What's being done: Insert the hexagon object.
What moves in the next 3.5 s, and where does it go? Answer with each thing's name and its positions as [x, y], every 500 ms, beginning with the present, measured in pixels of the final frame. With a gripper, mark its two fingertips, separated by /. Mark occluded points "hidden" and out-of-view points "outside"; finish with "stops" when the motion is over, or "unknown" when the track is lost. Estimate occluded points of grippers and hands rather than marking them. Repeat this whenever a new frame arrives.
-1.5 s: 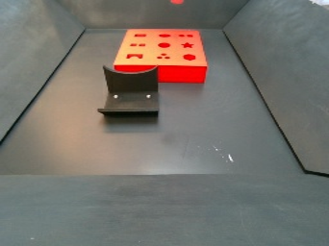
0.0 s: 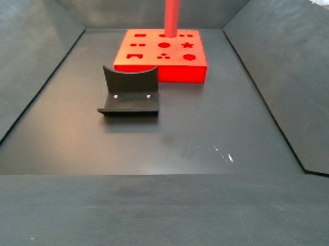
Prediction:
red hexagonal peg: [172, 5] [180, 11] [188, 15] [191, 18] [192, 21] [193, 26] [193, 32] [192, 43]
robot gripper: outside outside outside outside [187, 3]/[204, 1] [187, 8]/[204, 7] [187, 16]/[204, 14] [187, 31]/[202, 29]

